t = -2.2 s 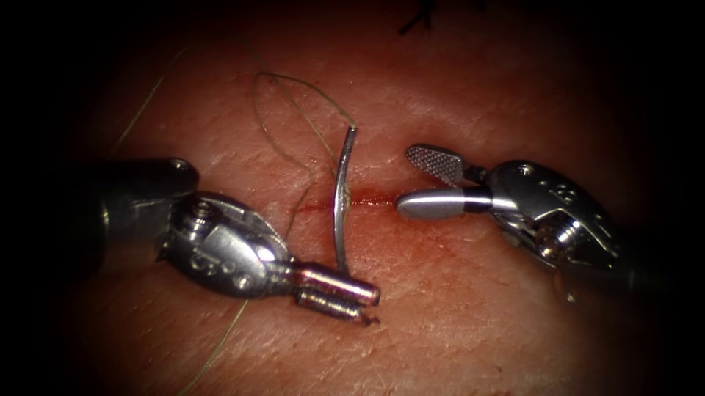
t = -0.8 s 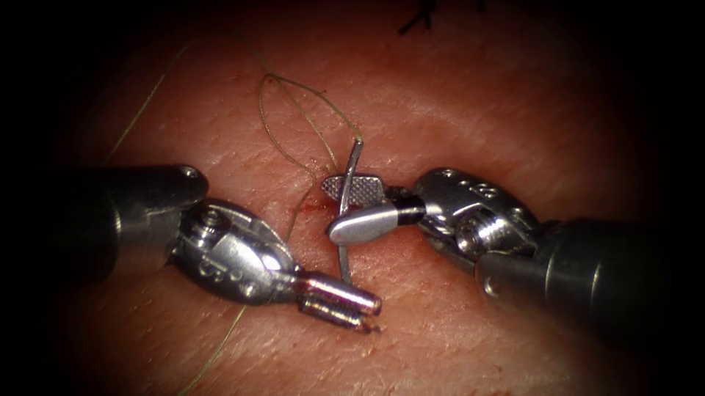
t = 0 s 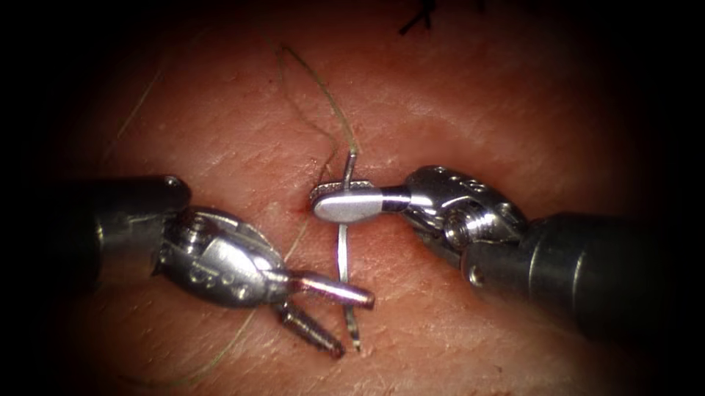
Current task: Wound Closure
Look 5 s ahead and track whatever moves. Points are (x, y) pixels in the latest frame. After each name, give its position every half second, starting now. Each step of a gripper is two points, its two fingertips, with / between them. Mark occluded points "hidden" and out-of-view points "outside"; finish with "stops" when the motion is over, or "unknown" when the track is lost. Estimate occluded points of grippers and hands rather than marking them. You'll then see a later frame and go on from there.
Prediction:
curved suture needle: (345, 249) (393, 223) (424, 168) (425, 126) (428, 123) (430, 140) (419, 144) (414, 147) (414, 156) (415, 168) (410, 193)
green suture thread: (300, 160) (313, 171) (329, 163) (339, 144) (338, 131) (334, 132) (328, 137) (326, 137) (328, 135) (328, 137) (333, 143)
left gripper: (373, 300)/(343, 353) (359, 264)/(308, 356) (371, 252)/(353, 296) (400, 229)/(398, 242) (420, 226)/(418, 236) (415, 233)/(414, 244) (404, 235)/(402, 245) (401, 236)/(399, 247) (396, 235)/(394, 246) (395, 233)/(392, 244) (392, 230)/(390, 241)
right gripper: (312, 194)/(315, 208) (367, 158)/(370, 177) (412, 100)/(410, 122) (422, 67)/(417, 92) (425, 71)/(419, 97) (419, 93)/(415, 119) (399, 99)/(397, 124) (394, 107)/(392, 130) (393, 117)/(391, 139) (393, 127)/(393, 148) (386, 154)/(385, 172)

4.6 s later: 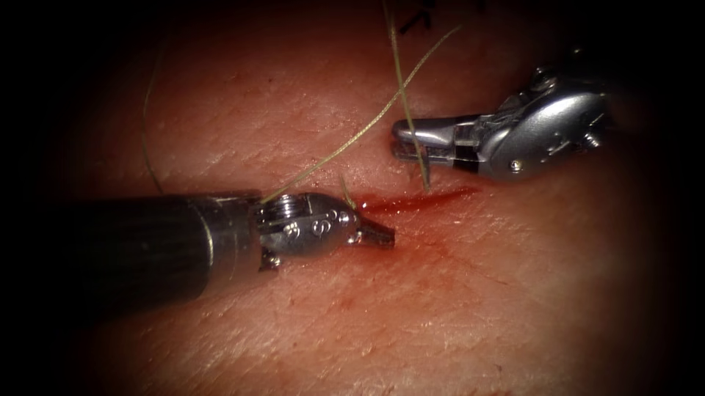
curved suture needle: (415, 171) (409, 198) (402, 226) (412, 239) (417, 212) (418, 185) (419, 176) (413, 161) (411, 164) stops
green suture thread: (328, 137) (335, 144) (332, 155) (338, 159) (339, 148) (336, 134) (334, 126) (314, 113) (302, 111) (293, 110) (293, 110)
right gripper: (393, 129)/(393, 150) (384, 161)/(383, 178) (375, 197)/(374, 214) (386, 212)/(386, 228) (399, 175)/(397, 194) (404, 141)/(400, 162) (404, 129)/(400, 151) (397, 113)/(392, 136) (392, 106)/(389, 126) (389, 100)/(386, 118) (390, 102)/(386, 118)

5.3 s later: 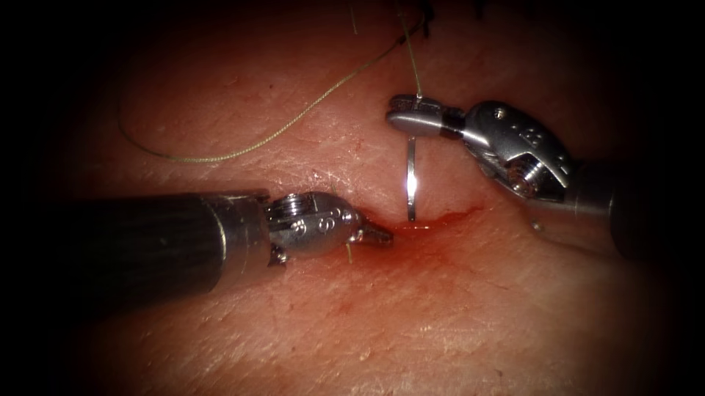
curved suture needle: (412, 169) (411, 173) (412, 174) (410, 194) (413, 205) (418, 180) (420, 175) (421, 185) (416, 197) (412, 205) (410, 203)
green suture thread: (293, 110) (293, 110) (293, 112) (298, 119) (305, 125) (303, 121) (304, 120) (305, 122) (307, 125) stops
left gripper: (393, 234)/(391, 244) (392, 236)/(390, 245) (393, 238)/(391, 247) (393, 236)/(391, 246) (394, 230)/(391, 240) (394, 232)/(392, 242) (395, 232)/(393, 242) (396, 232)/(394, 242) (406, 240)/(404, 260) (415, 250)/(412, 280) (410, 239)/(407, 287)
right gripper: (390, 103)/(387, 118) (389, 106)/(386, 120) (388, 109)/(385, 123) (381, 137)/(379, 151) (377, 156)/(376, 171) (385, 126)/(383, 142) (388, 128)/(386, 141) (389, 151)/(387, 161) (400, 155)/(397, 173) (417, 148)/(413, 178) (425, 155)/(421, 188)

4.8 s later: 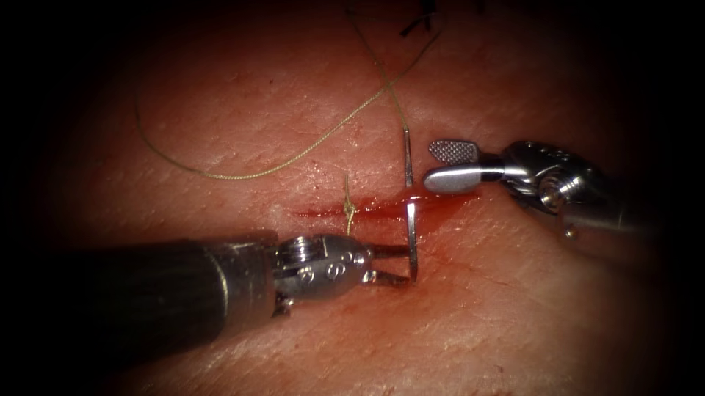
curved suture needle: (411, 205) (410, 201) (412, 199) (414, 202) (409, 204) (396, 214) (405, 237) (415, 210) (417, 100) (423, 126) (432, 189)
green suture thread: (308, 125) (313, 128) (313, 128) (305, 130) (304, 131) (303, 136) (311, 145) (313, 151) (318, 88) (343, 96) (374, 125)
left gripper: (413, 252)/(408, 283) (404, 219)/(405, 293) (413, 190)/(420, 259) (436, 215)/(436, 255) (445, 231)/(445, 268) (445, 247)/(444, 269) (463, 275)/(463, 298) (477, 250)/(476, 278) (484, 141)/(484, 171) (485, 169)/(485, 198) (485, 236)/(484, 263)
right gripper: (428, 148)/(424, 180) (421, 165)/(416, 200) (432, 162)/(428, 197) (461, 151)/(458, 185) (476, 148)/(473, 181) (474, 151)/(472, 184) (471, 156)/(469, 191) (470, 164)/(468, 199) (476, 172)/(476, 207) (465, 175)/(473, 207) (449, 177)/(467, 205)

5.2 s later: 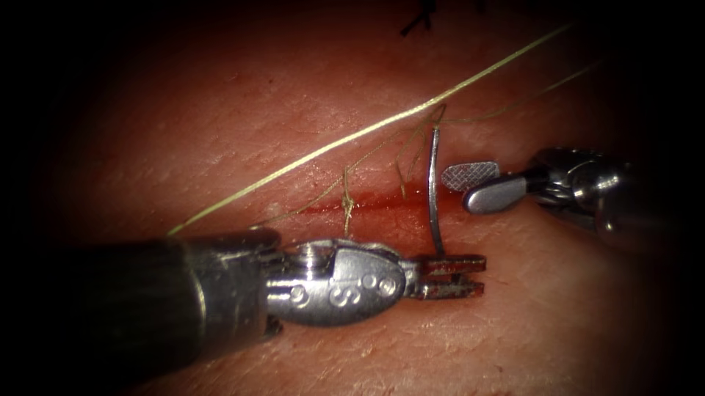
curved suture needle: (435, 215) (439, 217) (448, 220) (452, 196) (443, 179) (432, 165) (420, 150) (415, 147) (418, 146) (417, 158) (412, 175)
green suture thread: (386, 137) (389, 144) (390, 148) (373, 118) (356, 97) (339, 80) (323, 64) (329, 61) (343, 62) (351, 66) (359, 70)
left gripper: (485, 263)/(484, 289) (490, 269)/(488, 296) (491, 252)/(483, 318) (448, 254)/(444, 278) (427, 240)/(425, 249) (414, 220)/(411, 229) (400, 201)/(398, 208) (392, 205)/(387, 212) (392, 214)/(382, 222) (394, 215)/(381, 225) (395, 215)/(379, 227)
right gripper: (443, 178)/(465, 204) (418, 186)/(440, 214) (423, 182)/(433, 196) (435, 143)/(440, 158) (433, 123)/(434, 140) (427, 109)/(425, 128) (421, 95)/(415, 117) (415, 92)/(410, 114) (418, 93)/(413, 115) (413, 107)/(409, 129) (403, 127)/(401, 149)

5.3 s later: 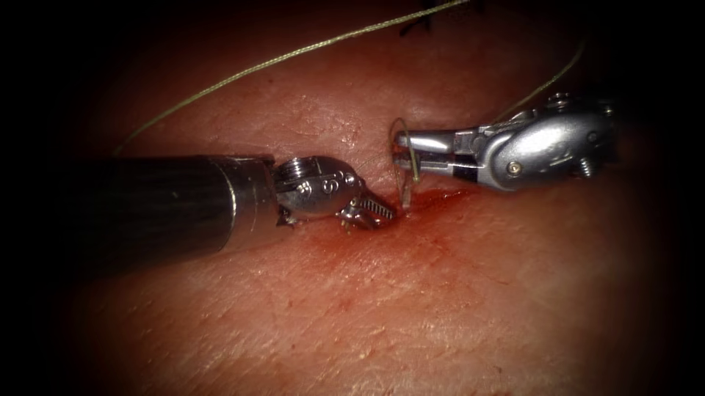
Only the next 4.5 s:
green suture thread: (363, 73) (368, 81) (369, 87) (371, 97) (374, 107) (369, 106) (369, 106) (361, 99) (352, 90) (350, 88)
left gripper: (395, 215)/(378, 228) (397, 225)/(392, 249) (398, 237)/(395, 264) (396, 251)/(393, 276) (394, 266)/(391, 289) (393, 267)/(390, 289) (393, 266)/(391, 287) (393, 266)/(391, 279) stops
right gripper: (397, 139)/(395, 161) (391, 140)/(391, 162) (391, 131)/(391, 154) (386, 130)/(386, 153) (380, 132)/(380, 155) (381, 119)/(383, 142) stops

